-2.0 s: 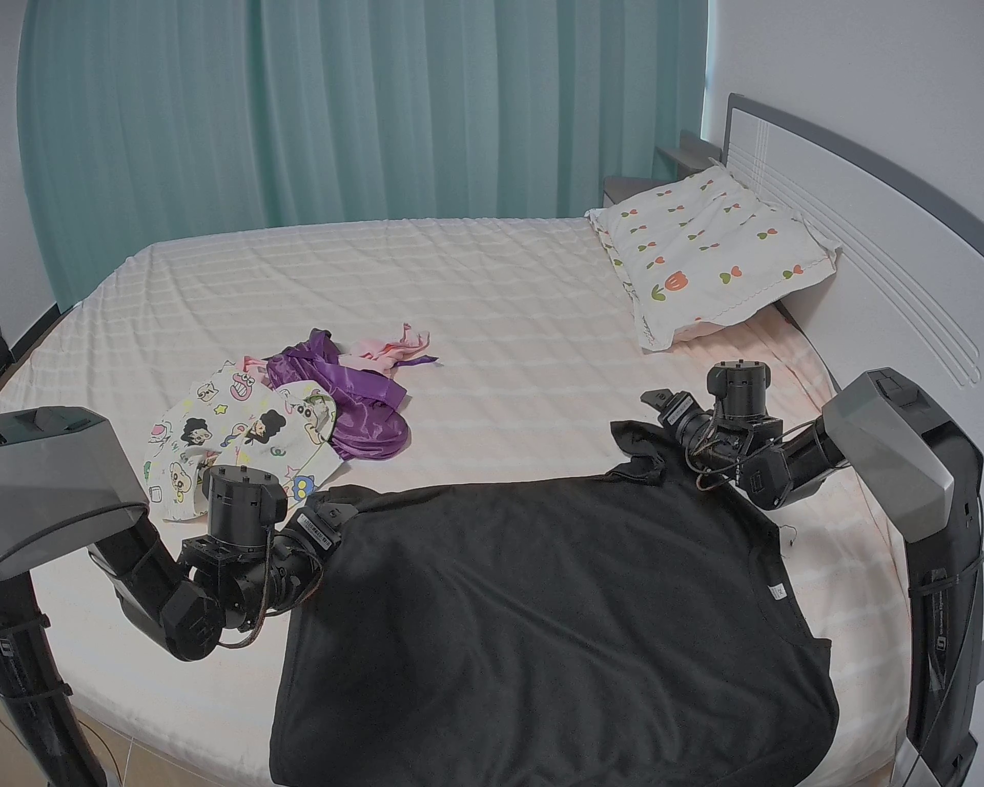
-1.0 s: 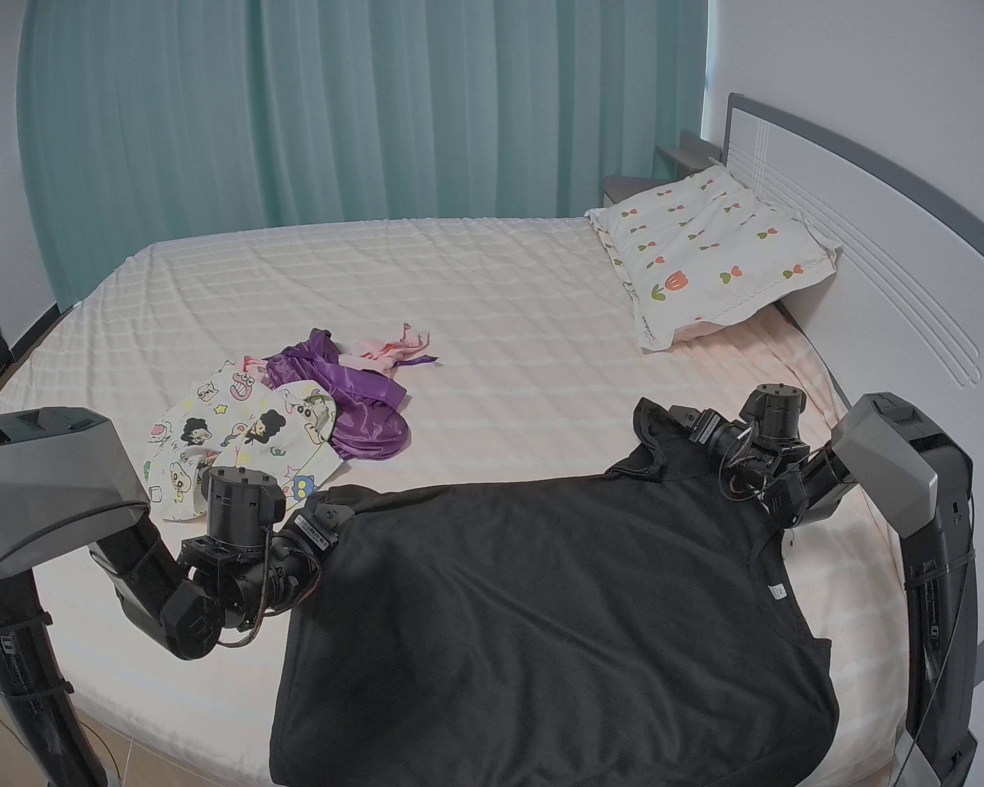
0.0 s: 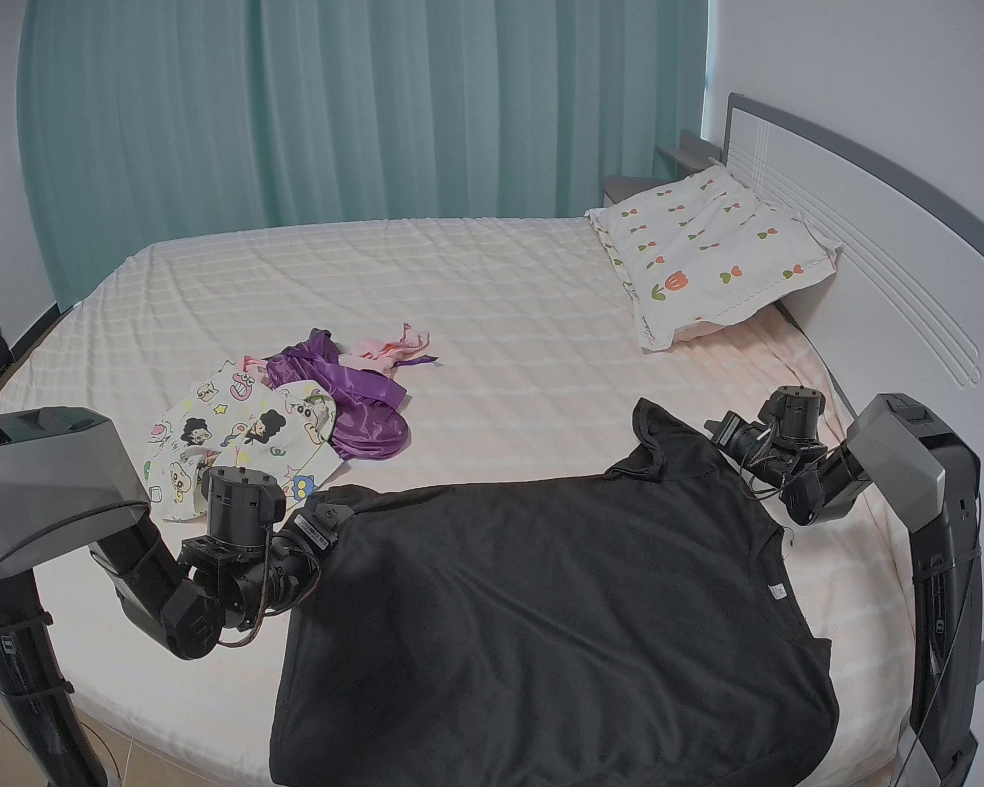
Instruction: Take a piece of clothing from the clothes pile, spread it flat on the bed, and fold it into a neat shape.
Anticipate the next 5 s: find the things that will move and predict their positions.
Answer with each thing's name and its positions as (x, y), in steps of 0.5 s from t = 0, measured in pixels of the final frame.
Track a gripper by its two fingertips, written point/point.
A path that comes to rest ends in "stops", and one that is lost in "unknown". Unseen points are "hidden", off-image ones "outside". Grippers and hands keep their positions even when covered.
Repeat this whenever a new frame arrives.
robot's right gripper: (709, 424)/(717, 430) (675, 425)/(713, 448) (715, 432)/(717, 434) (727, 436)/(735, 441) (711, 371)/(747, 404) (662, 422)/(704, 454) (635, 441)/(678, 470) (628, 367)/(658, 408) (646, 372)/(675, 413) (613, 397)/(646, 435) (636, 366)/(668, 406)

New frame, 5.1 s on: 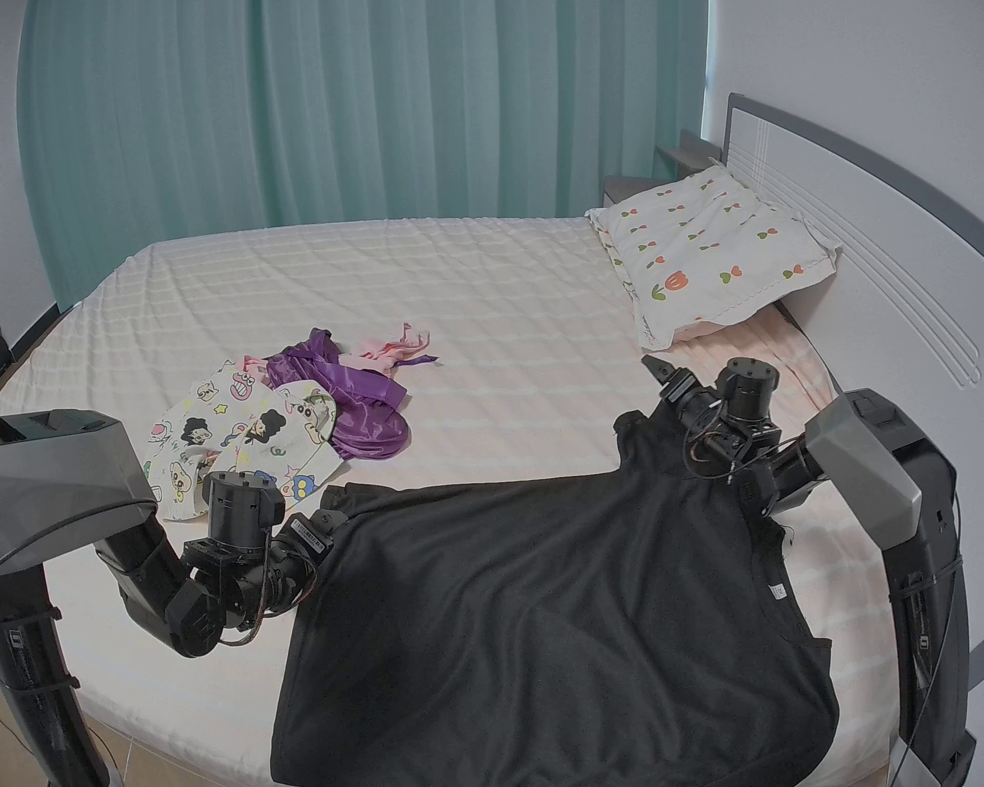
black T-shirt: (564, 623) (564, 623) (565, 622) (571, 620) (578, 618) (578, 608) (577, 584) (580, 535) (578, 525) stops
robot's left gripper: (304, 575)/(345, 520) (303, 575)/(344, 520) (303, 574)/(344, 520) (303, 575)/(344, 520) (303, 574)/(345, 519) (302, 574)/(343, 519) (313, 584)/(359, 530) (308, 631)/(361, 585) (305, 643)/(361, 603) (308, 628)/(359, 584) (329, 618)/(333, 614)
robot's right gripper: (654, 359)/(686, 401) (699, 384)/(741, 411) (695, 427)/(709, 434) (718, 408)/(721, 410) (709, 395)/(737, 413) (723, 398)/(762, 429) (759, 456)/(798, 493) (781, 506)/(811, 548) (772, 530)/(804, 569) (770, 534)/(800, 573) (772, 543)/(806, 578)

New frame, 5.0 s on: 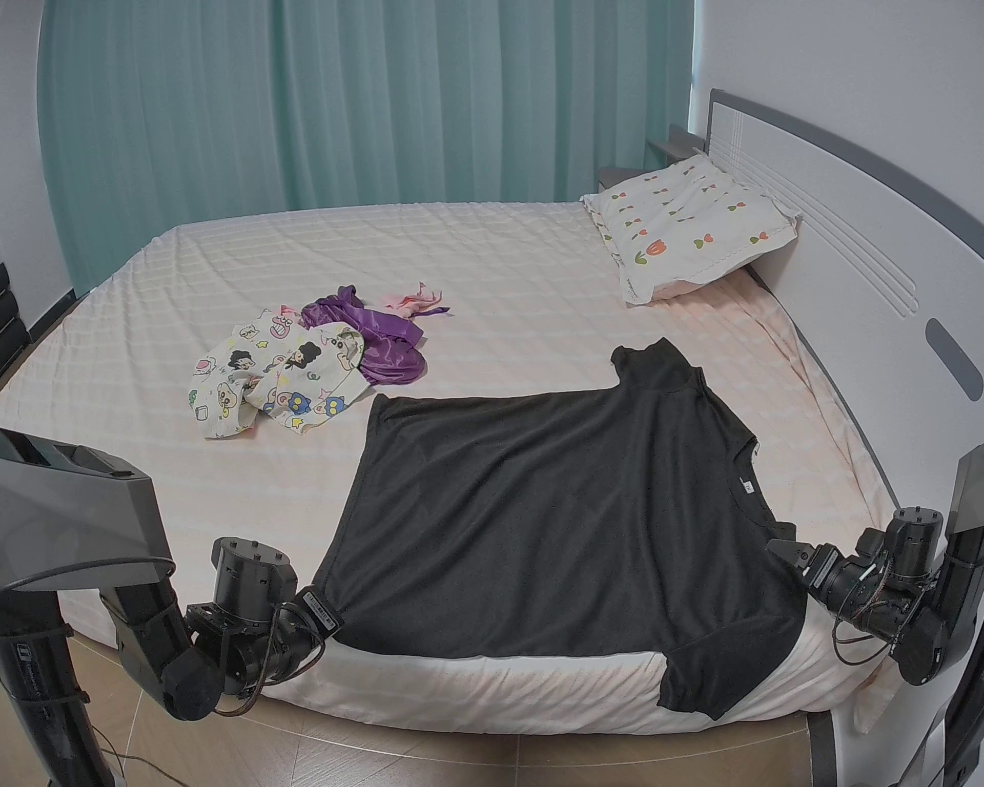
black T-shirt: (578, 523) (577, 520) (574, 518) (571, 511) stops
robot's left gripper: (329, 618)/(333, 614) (310, 594)/(313, 591) (306, 588)/(308, 585) (299, 585)/(301, 582) (298, 588)/(300, 585) (299, 586)/(301, 583) (300, 587)/(302, 584) (300, 588)/(303, 585) (301, 588)/(303, 585) (300, 587)/(302, 584) (296, 577)/(298, 574)
robot's right gripper: (772, 543)/(806, 578) (774, 567)/(809, 597) (783, 563)/(785, 565) (769, 499)/(771, 500) (758, 485)/(785, 514) (793, 525)/(818, 562) (756, 592)/(783, 629) (731, 617)/(761, 650) (736, 639)/(746, 650) (747, 650)/(749, 652) (768, 668)/(770, 670)

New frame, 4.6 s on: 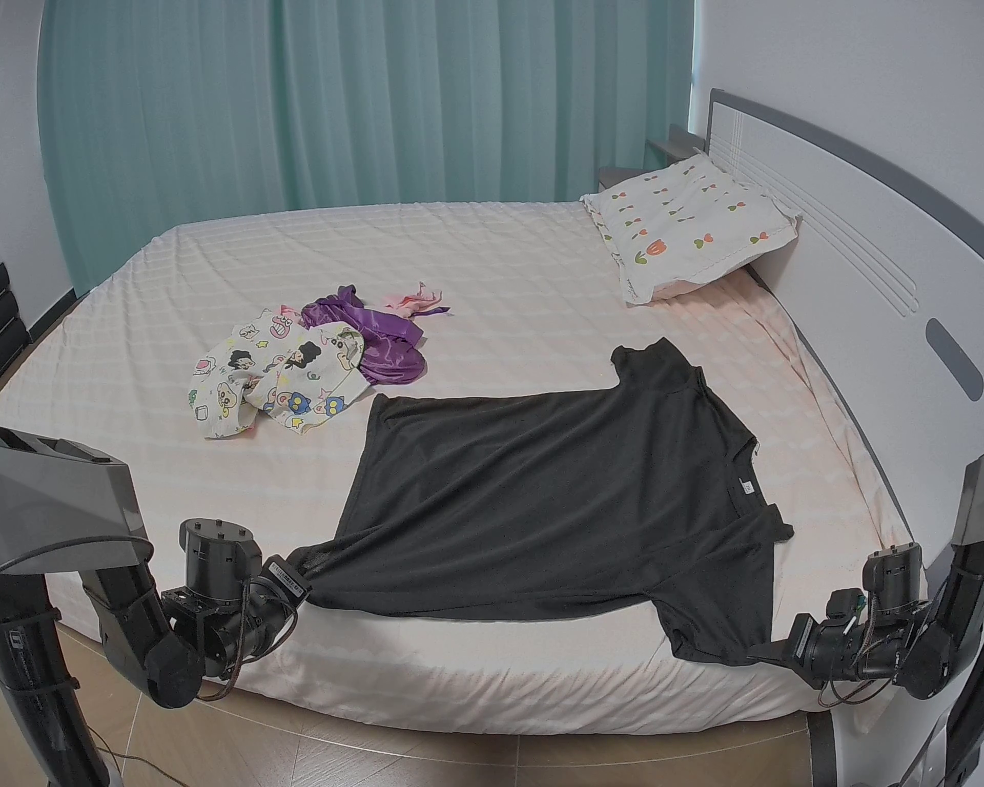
robot's left gripper: (299, 587)/(302, 584) (295, 577)/(297, 574) (294, 584)/(297, 582) (290, 588)/(293, 585) (305, 615)/(308, 613) (281, 622)/(335, 588) (284, 568)/(339, 537) (316, 551)/(367, 522) (331, 543)/(359, 527) (328, 511)/(331, 510) (320, 512)/(328, 506)
robot's right gripper: (750, 651)/(752, 652) (771, 677)/(773, 679) (778, 709)/(781, 710) (784, 687)/(786, 688) (798, 650)/(800, 651) (800, 649)/(802, 650) (795, 653)/(797, 655) stops

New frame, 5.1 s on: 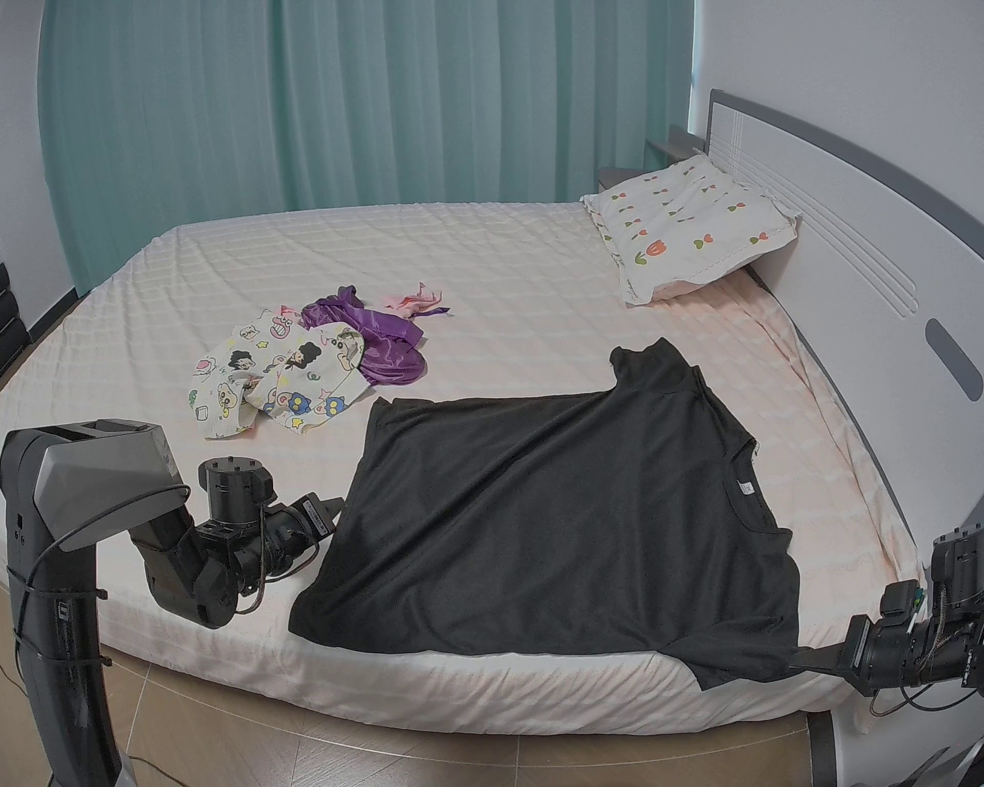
robot's left gripper: (316, 518)/(342, 503) (332, 540)/(383, 520) (328, 539)/(382, 526) (341, 532)/(351, 529) (321, 499)/(324, 498) (299, 512)/(344, 490) (296, 545)/(346, 517) (294, 585)/(348, 573) (301, 584)/(356, 580) (323, 589)/(332, 588) (308, 614)/(311, 614)

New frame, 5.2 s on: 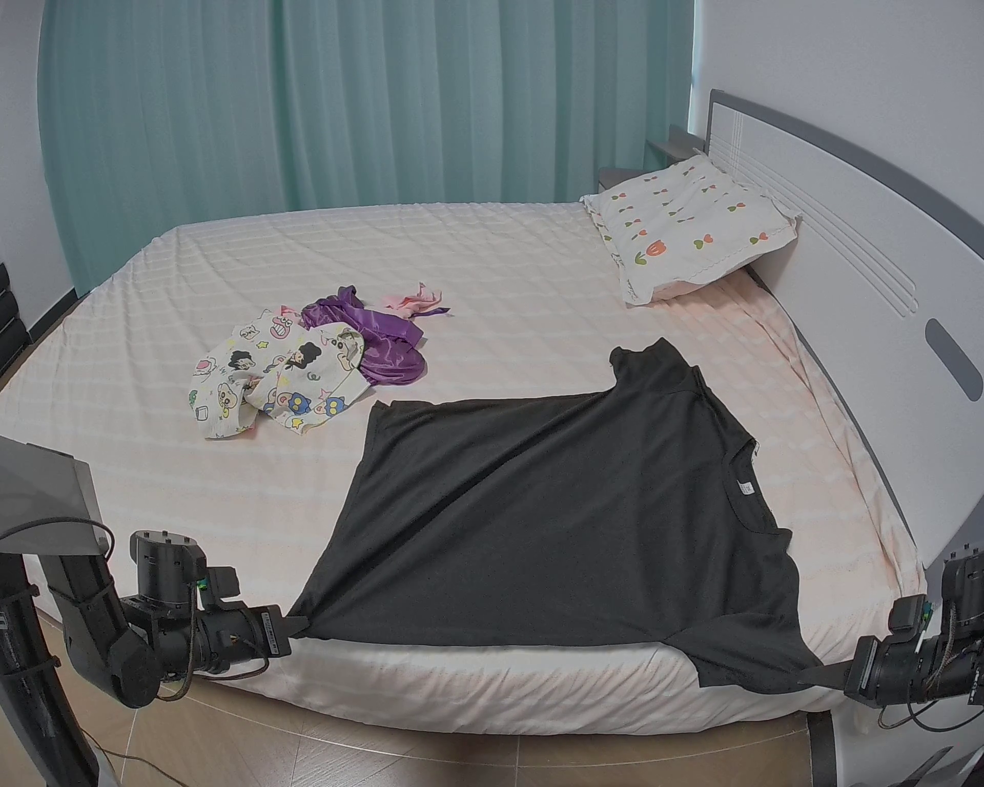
black T-shirt: (572, 524) (573, 536) (574, 524) (570, 509) (570, 505) (574, 494) (575, 492) (573, 490) stops
robot's left gripper: (302, 621)/(306, 621) (295, 625)/(298, 624) (289, 575)/(292, 573) (309, 563)/(312, 560) (317, 572)/(320, 569) (316, 505)/(319, 502) (316, 519)/(319, 515) (324, 491)/(326, 487) (335, 500)/(337, 496) (328, 525)/(350, 474) (310, 541)/(339, 474)
robot's right gripper: (802, 673)/(804, 674) (815, 715)/(817, 715) (825, 649)/(827, 650) (816, 523)/(818, 525) (808, 495)/(810, 498) (807, 446)/(809, 449) (804, 432)/(806, 435) (786, 424)/(788, 426) (765, 401)/(766, 403) (757, 444)/(759, 446) (771, 527)/(774, 530)

